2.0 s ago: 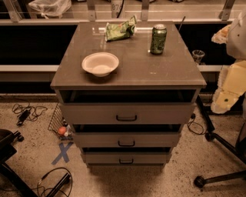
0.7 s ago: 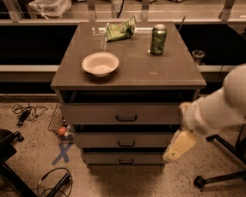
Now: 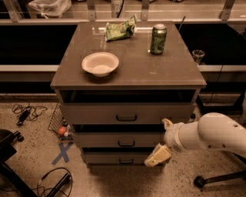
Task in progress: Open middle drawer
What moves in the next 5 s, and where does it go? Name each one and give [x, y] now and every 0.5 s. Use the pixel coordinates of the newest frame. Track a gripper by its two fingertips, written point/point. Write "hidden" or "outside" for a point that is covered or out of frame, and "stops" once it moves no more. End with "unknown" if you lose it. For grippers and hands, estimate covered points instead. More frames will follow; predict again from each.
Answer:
robot gripper: [163, 120]/[146, 164] [163, 117]/[145, 161] [163, 123]/[146, 167] [164, 129]/[149, 174] [169, 130]/[155, 174] [169, 131]/[156, 174] [158, 133]/[146, 173] [153, 132]/[142, 170] [151, 127]/[143, 165] [150, 127]/[142, 164] [149, 126]/[143, 162]

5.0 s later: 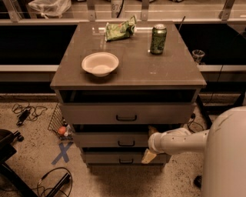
gray drawer with black handle: [126, 139] [126, 139] [126, 140] [126, 141] [126, 142] [126, 143] [126, 144] [126, 145] stops
robot gripper: [149, 126]/[143, 162] [145, 130]/[140, 154] [144, 132]/[140, 149] [144, 134]/[141, 148] [143, 136]/[141, 148] [143, 139]/[141, 151] [143, 140]/[141, 152] [143, 144]/[141, 154] [143, 147]/[141, 157] [144, 143]/[141, 163] [146, 138]/[140, 170]

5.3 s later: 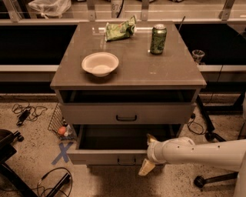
robot gripper: [148, 135]/[140, 174] [146, 139]/[139, 169] [148, 152]/[144, 168] [151, 165]/[150, 171] [153, 173]/[151, 179] [150, 161]/[149, 168] [150, 152]/[147, 173] [149, 146]/[145, 178] [148, 140]/[143, 183] [143, 146]/[139, 180] [141, 147]/[136, 168]

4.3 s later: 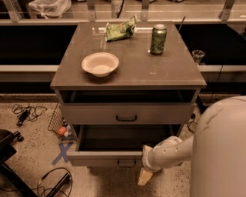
gray drawer with black handle: [126, 147] [126, 147] [126, 148] [126, 149] [126, 150] [126, 152] [126, 154] [127, 157] [127, 160] stops
robot gripper: [143, 145]/[140, 184] [141, 147]/[137, 172] [140, 149]/[137, 168] [140, 152]/[137, 167] [140, 153]/[137, 167] [140, 158]/[138, 171] [140, 161]/[139, 175] [142, 167]/[141, 179] [145, 175]/[144, 186] [145, 175]/[144, 186] [146, 168]/[145, 191]

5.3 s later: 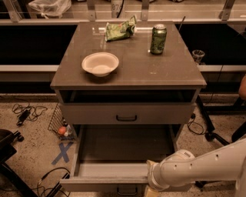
gray drawer with black handle: [127, 160] [127, 160] [127, 160] [127, 160] [127, 160] [127, 161] [127, 163] [127, 164] [127, 167] stops
robot gripper: [148, 161]/[147, 195] [149, 153]/[147, 188] [148, 138]/[148, 168] [153, 146]/[152, 159] [156, 154]/[155, 160] [152, 165]/[152, 169] [148, 178]/[148, 182] [146, 180]/[147, 184] [146, 187]/[147, 192] [147, 182]/[147, 193] [150, 165]/[148, 195]

